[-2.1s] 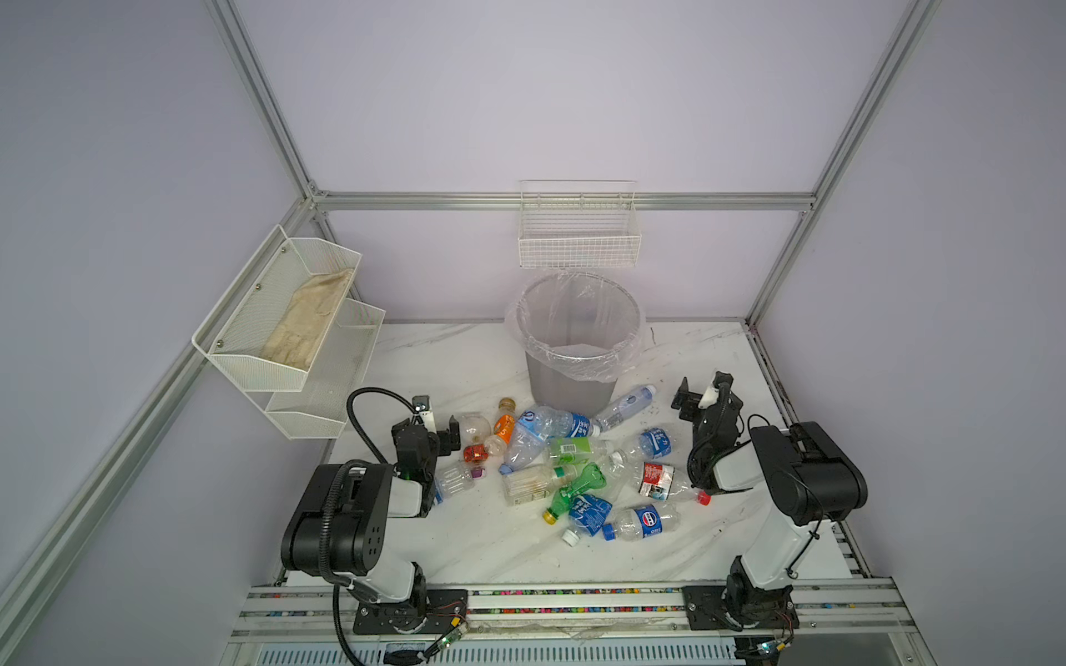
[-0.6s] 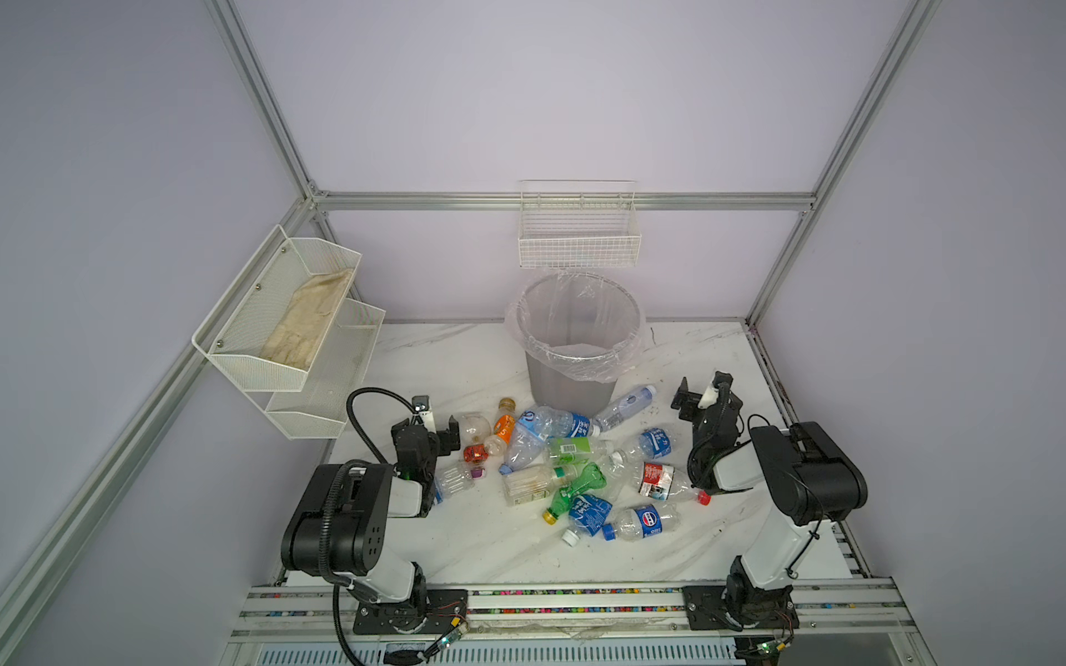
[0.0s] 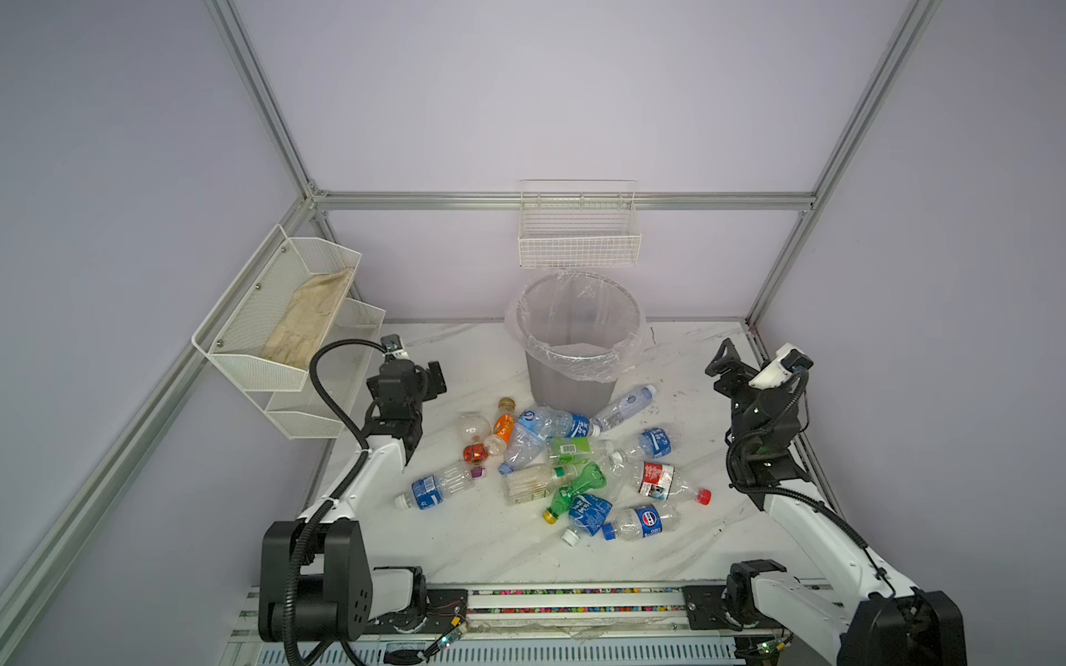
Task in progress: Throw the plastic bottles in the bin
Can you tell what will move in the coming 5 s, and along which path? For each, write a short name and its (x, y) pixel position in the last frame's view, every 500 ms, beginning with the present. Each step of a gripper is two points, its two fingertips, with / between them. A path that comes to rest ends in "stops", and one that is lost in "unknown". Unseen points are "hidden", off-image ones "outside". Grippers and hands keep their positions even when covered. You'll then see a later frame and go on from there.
green bottle with yellow cap: (576, 491) (576, 491) (576, 491) (576, 491) (576, 491) hidden (583, 498) (581, 490) (583, 455) (588, 420) (597, 365)
clear Pepsi bottle with blue cap: (643, 521) (643, 521) (643, 521) (643, 521) (643, 521) (643, 521) (646, 524) (668, 549) (681, 576) stops
robot's left gripper: (388, 376)/(431, 365) (431, 402)/(476, 394) (503, 458)/(546, 469) (550, 493)/(583, 517) (561, 486)/(590, 507) (567, 482)/(588, 498) (576, 483)/(582, 488) (577, 476)/(580, 479) (576, 448)/(579, 451) (576, 417)/(580, 420) (584, 362)/(588, 365)
robot's right gripper: (724, 341)/(761, 362) (661, 385)/(692, 396) (633, 425)/(660, 432) (635, 427)/(662, 436) (638, 426)/(667, 435) stops

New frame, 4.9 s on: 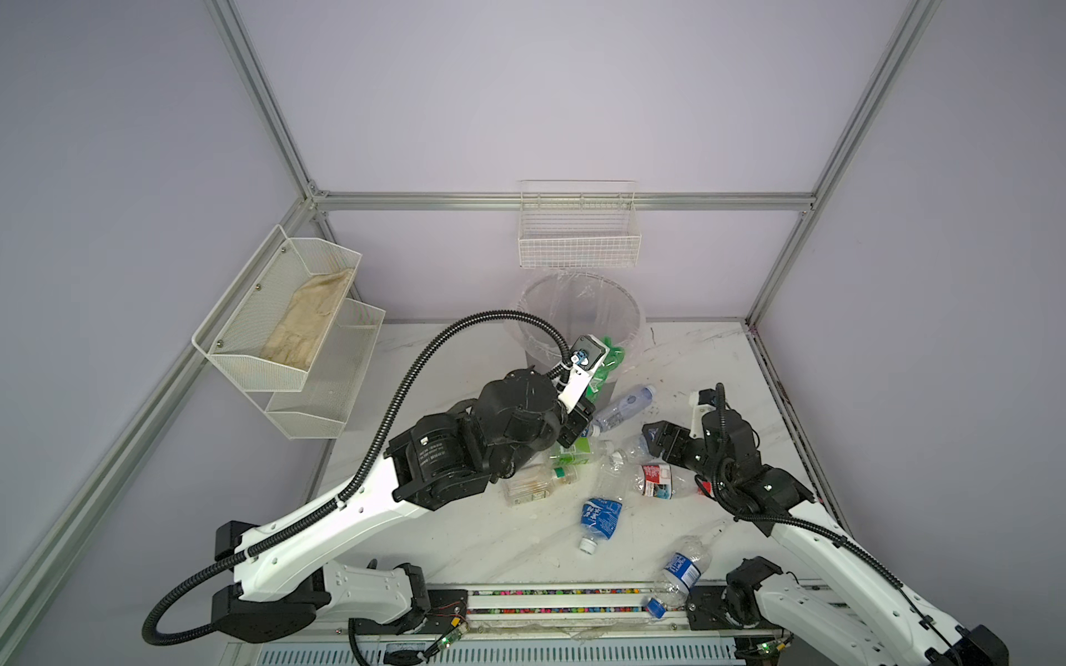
green bottle with yellow cap: (596, 375) (597, 327) (594, 291) (591, 281) hidden hidden hidden hidden hidden hidden hidden
robot's left gripper: (585, 374)/(589, 378) (583, 323)/(587, 326) (582, 287)/(585, 290) (575, 288)/(581, 292) (533, 259)/(585, 280) (509, 307)/(564, 335) (503, 375)/(551, 400) (556, 436)/(597, 465) (635, 521)/(671, 556) (666, 547)/(701, 579) (670, 559)/(700, 585)
robot's right gripper: (645, 427)/(674, 438) (643, 430)/(672, 440) (642, 430)/(671, 441) (641, 430)/(670, 440) (643, 424)/(672, 434) (653, 425)/(685, 446) (681, 472)/(709, 507) (685, 486)/(717, 520) (681, 421)/(715, 453) (688, 389)/(723, 420) (694, 389)/(729, 421)

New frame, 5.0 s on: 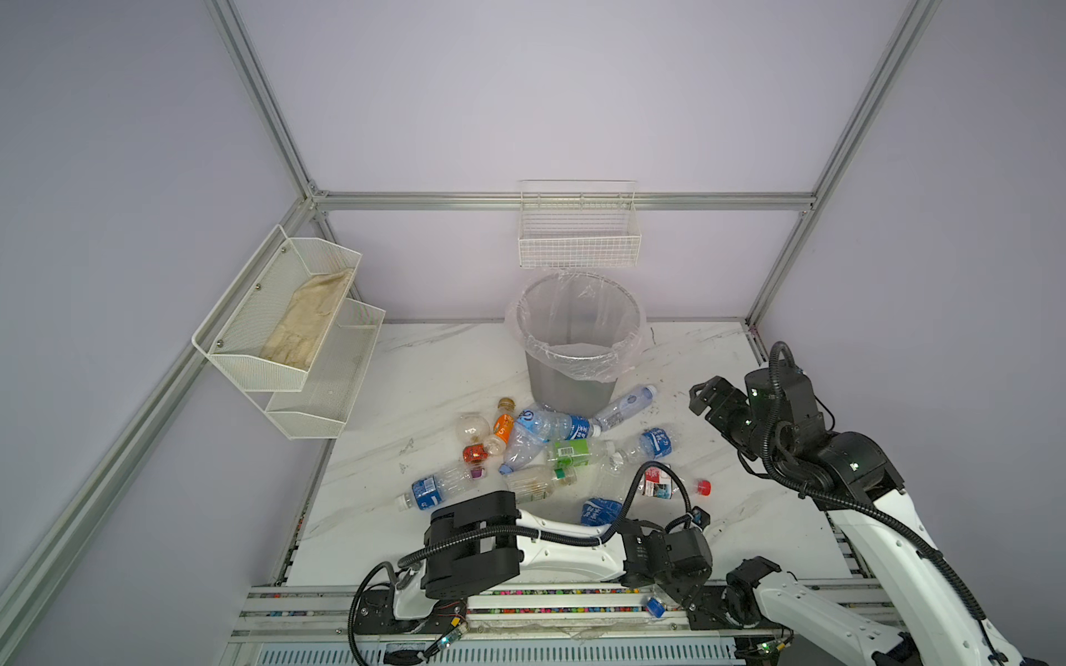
clear Pepsi bottle with blue cap: (678, 576) (677, 575) (677, 566) (677, 534) (651, 480) (588, 399) (582, 336) (585, 291) (585, 293) hidden hidden
robot's left gripper: (670, 559)/(700, 585) (678, 563)/(695, 578) (676, 552)/(692, 567) (684, 519)/(701, 535) (640, 461)/(659, 476) (583, 381)/(603, 395) (570, 317)/(594, 330) (576, 275)/(599, 287) (575, 273)/(594, 280) (558, 278)/(603, 292) (526, 245)/(588, 264)
robot's right gripper: (694, 389)/(729, 421) (695, 392)/(732, 423) (698, 394)/(735, 426) (700, 396)/(739, 425) (681, 404)/(719, 429) (655, 425)/(690, 442) (640, 432)/(671, 443) stops

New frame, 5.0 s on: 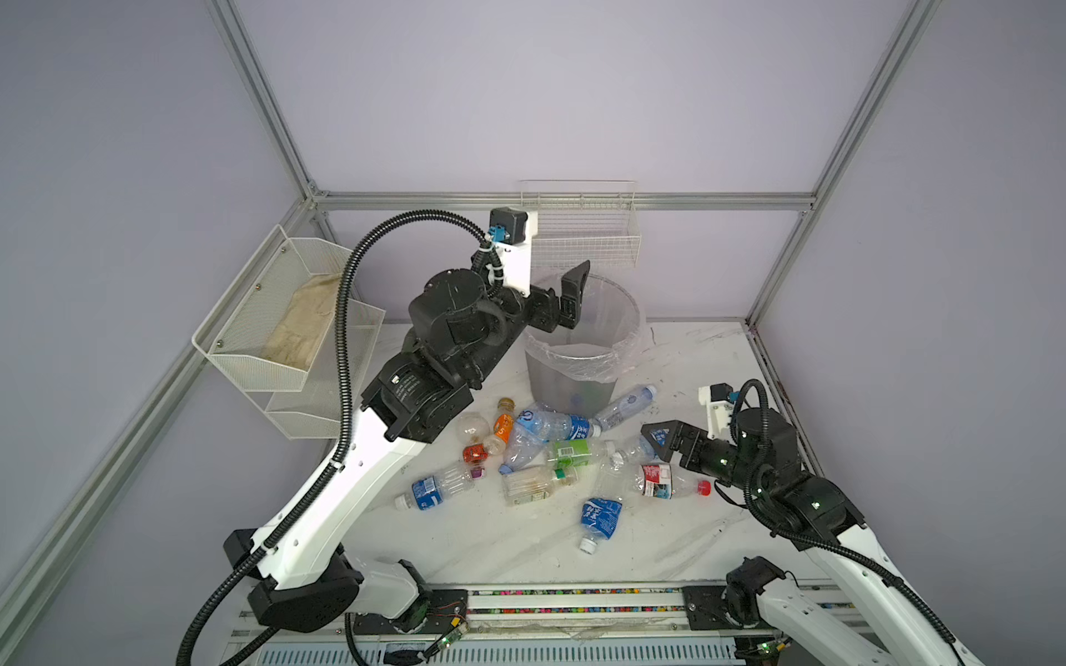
blue-label bottle with white cap: (605, 506) (605, 506) (605, 506) (605, 506) (605, 506) (605, 506) (605, 504) (606, 501) (607, 475) (621, 436) (630, 346)
robot's left gripper: (526, 245)/(588, 264) (511, 334)/(567, 359) (524, 410)/(573, 435) (523, 437)/(568, 458) (524, 455)/(566, 473) (528, 474)/(568, 492) (530, 485)/(570, 505) (531, 488)/(570, 507) (527, 491)/(567, 510) (524, 495)/(562, 512) (520, 502)/(559, 519)
robot's right gripper: (643, 429)/(671, 439) (641, 432)/(671, 446) (643, 454)/(674, 470) (634, 475)/(664, 489) (604, 496)/(635, 506) (601, 490)/(627, 500) (600, 494)/(619, 502) (605, 493)/(613, 497) (605, 462)/(612, 465) (623, 422)/(630, 425) (633, 336)/(642, 337)

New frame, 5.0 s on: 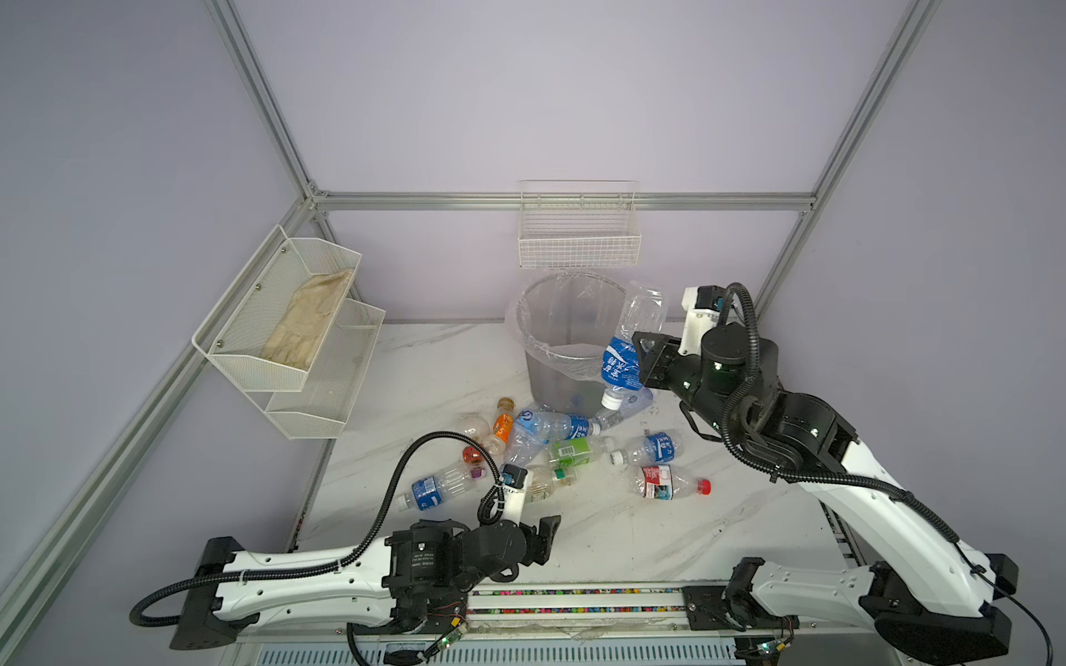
blue-label bottle with white cap: (630, 346) (620, 338) (632, 314) (610, 310) (585, 310) hidden hidden hidden hidden hidden hidden
robot's left gripper: (520, 502)/(559, 519) (517, 506)/(556, 524) (507, 498)/(545, 515) (500, 501)/(537, 517) (502, 503)/(539, 520) (502, 503)/(541, 525) (502, 494)/(542, 518) (517, 475)/(556, 497) (513, 475)/(549, 495) (521, 483)/(555, 503) (530, 499)/(560, 519)
robot's right gripper: (633, 336)/(642, 337) (622, 326)/(631, 327) (637, 303)/(647, 305) (624, 284)/(634, 286) (577, 288)/(616, 292) (623, 292)/(665, 299) (622, 352)/(661, 356) (629, 385)/(666, 387) (630, 397)/(664, 396) stops

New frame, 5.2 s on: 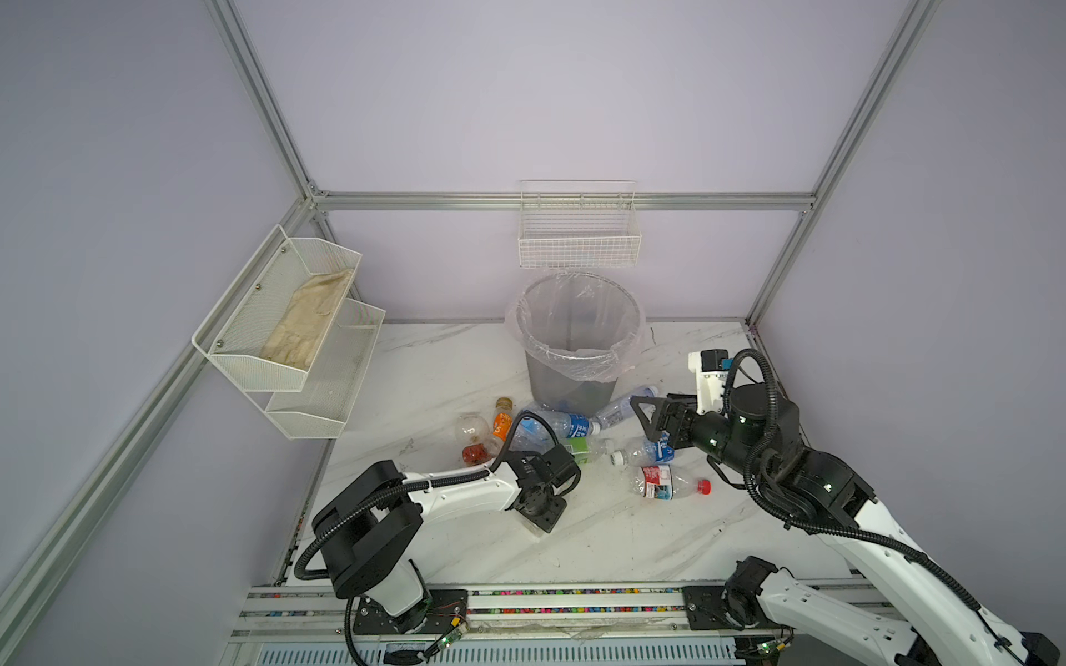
square clear bottle with green neck band: (546, 501) (563, 495) (585, 485) (587, 442) (485, 382) (505, 338) hidden hidden hidden hidden hidden
robot's left gripper: (534, 505)/(554, 519) (546, 501)/(561, 514) (567, 488)/(584, 506) (578, 443)/(598, 464) (481, 370)/(508, 388) (500, 328)/(529, 340) (526, 325)/(551, 335) (565, 287)/(600, 300) (536, 275)/(592, 296) (524, 334)/(576, 359) (506, 388)/(553, 409)
robot's right gripper: (632, 400)/(667, 398) (634, 399)/(669, 398) (664, 385)/(701, 389) (675, 384)/(712, 390) (670, 390)/(707, 396) (668, 392)/(705, 398) (669, 394)/(705, 400) (670, 393)/(706, 399) (673, 392)/(711, 402) (654, 396)/(692, 414) (641, 419)/(674, 447)

